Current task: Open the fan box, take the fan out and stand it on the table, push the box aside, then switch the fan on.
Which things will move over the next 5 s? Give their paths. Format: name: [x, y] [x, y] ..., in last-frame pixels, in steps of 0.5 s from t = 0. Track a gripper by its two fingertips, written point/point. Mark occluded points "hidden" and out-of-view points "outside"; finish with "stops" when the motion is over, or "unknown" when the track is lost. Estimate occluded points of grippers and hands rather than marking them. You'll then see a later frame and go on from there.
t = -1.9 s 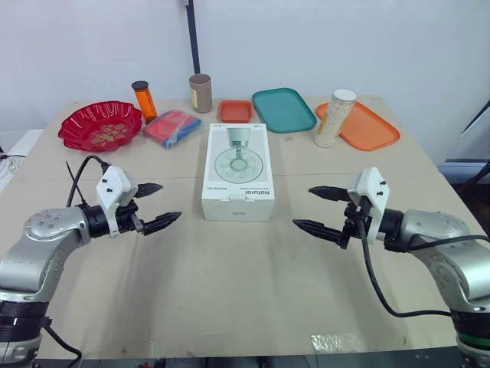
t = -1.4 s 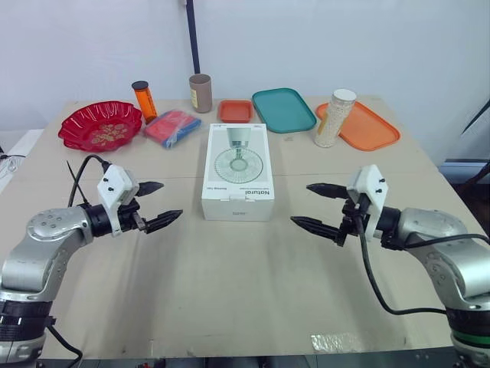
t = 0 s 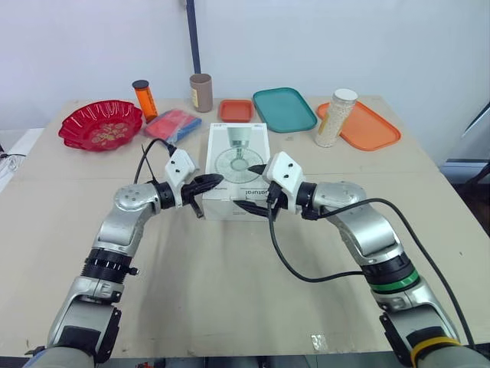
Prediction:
left gripper: [222, 176]/[224, 179] [222, 177]/[223, 179] [221, 177]/[223, 179] [221, 177]/[222, 179] [220, 176]/[222, 179] [220, 177]/[222, 180] [219, 178]/[221, 181] [219, 178]/[220, 180] [219, 177]/[220, 180] [218, 177]/[220, 179] [208, 171]/[210, 173]
right gripper: [247, 169]/[233, 201] [251, 162]/[236, 194] [252, 161]/[237, 192] [249, 166]/[234, 197] [252, 161]/[236, 191] [260, 163]/[243, 192] [268, 189]/[254, 219] [271, 207]/[257, 239] [269, 213]/[255, 246] [267, 219]/[253, 253] [256, 197]/[245, 229]

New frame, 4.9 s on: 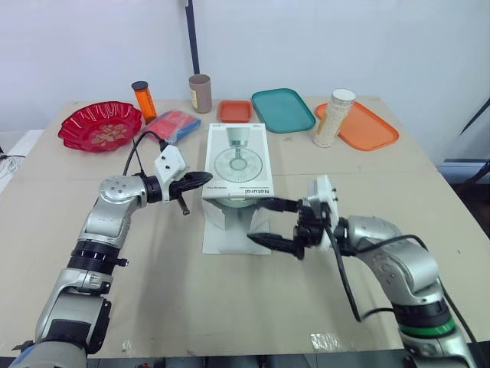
left gripper: [211, 175]/[213, 177] [196, 154]/[198, 156] [220, 176]/[221, 178] [220, 176]/[221, 178] [220, 177]/[221, 179] [220, 177]/[222, 179] [221, 177]/[223, 179] [220, 177]/[222, 179] [220, 177]/[222, 179] [220, 178]/[222, 180] [224, 180]/[226, 182]
right gripper: [256, 202]/[247, 235] [253, 178]/[237, 202] [255, 179]/[237, 202] [256, 190]/[244, 205] [257, 201]/[252, 209] [270, 208]/[268, 211] [289, 205]/[287, 208] [272, 191]/[270, 194] [270, 197]/[268, 200] [262, 204]/[260, 207] [258, 195]/[256, 197]

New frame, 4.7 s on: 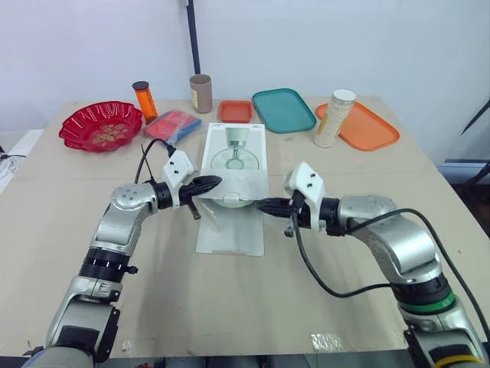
left gripper: [220, 178]/[222, 180] [227, 181]/[228, 183] [227, 195]/[228, 197] [209, 207]/[210, 209] [192, 197]/[194, 199] [197, 192]/[199, 194] [205, 176]/[206, 178] [215, 198]/[216, 198] [213, 219]/[213, 217] [212, 228]/[213, 225] [214, 230]/[216, 226]
right gripper: [256, 202]/[255, 205] [258, 190]/[257, 192] [259, 182]/[258, 184] [258, 181]/[256, 183] [257, 181]/[255, 183] [257, 180]/[256, 182] [256, 180]/[255, 182] [253, 180]/[251, 182] [250, 180]/[248, 182] [251, 180]/[250, 182] [252, 176]/[250, 178]

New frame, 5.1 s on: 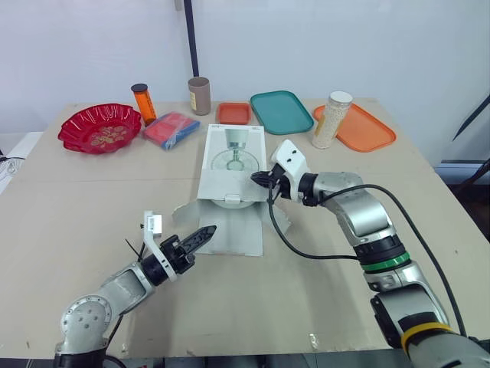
mint green desk fan: [234, 176] [234, 176] [234, 176] [234, 176] [235, 175] [236, 174] [237, 180] [236, 187] [236, 192] [236, 196] [231, 212]
left gripper: [214, 229]/[216, 226] [231, 222]/[232, 219] [234, 221]/[235, 218] [235, 211]/[237, 205] [237, 205]/[240, 199] [238, 202]/[240, 198] [237, 211]/[238, 208] [235, 216]/[236, 212] [233, 215]/[235, 211] [231, 215]/[233, 211] [224, 232]/[225, 228]

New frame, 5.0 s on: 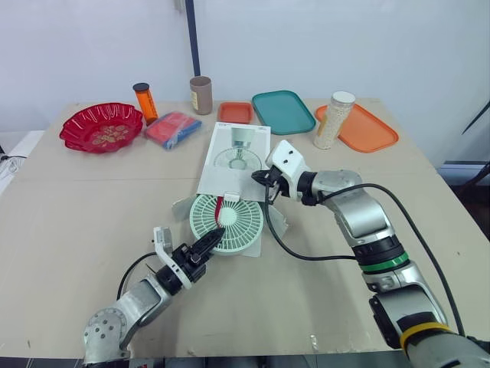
mint green desk fan: [231, 212] [227, 221] [227, 221] [227, 221] [227, 221] [229, 228] [229, 233] [228, 238] stops
left gripper: [224, 232]/[225, 228] [219, 243]/[221, 239] [203, 233]/[205, 226] [198, 219]/[199, 209] [203, 225]/[204, 213] [203, 232]/[204, 222] [190, 239]/[192, 232] [177, 246]/[180, 241] [172, 244]/[174, 248] [172, 236]/[173, 253] [172, 228]/[171, 258]
right gripper: [253, 173]/[251, 176] [252, 173]/[251, 176] [251, 173]/[249, 176] [249, 173]/[247, 176] [249, 173]/[247, 176] [248, 173]/[247, 176] [245, 175]/[243, 177] [242, 176]/[240, 178] [253, 188]/[252, 191] [275, 208]/[275, 212] [297, 228]/[297, 232]

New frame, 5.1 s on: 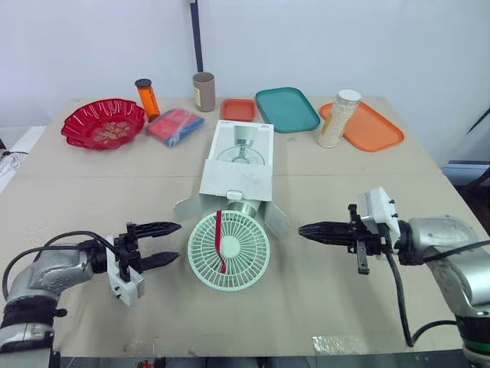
mint green desk fan: [232, 238] [232, 238] [232, 238] [232, 238] [233, 238] [234, 246] [230, 260] [215, 271] [198, 259] [155, 223] [113, 188]
left gripper: [181, 226]/[180, 255] [198, 230]/[194, 253] [205, 231]/[201, 248] [211, 237]/[207, 250] [213, 239]/[208, 250] [213, 245]/[208, 258] [207, 255]/[201, 271] [189, 261]/[183, 285] [169, 247]/[167, 282] [124, 216]/[137, 243] [78, 185]/[106, 204]
right gripper: [299, 228]/[299, 232] [298, 234]/[298, 238] [300, 241]/[300, 245] [300, 241]/[300, 245] [301, 240]/[301, 244] [299, 239]/[300, 243] [296, 240]/[296, 244] [296, 243]/[296, 247] [283, 238]/[283, 242] [274, 234]/[274, 238] [266, 229]/[266, 233]

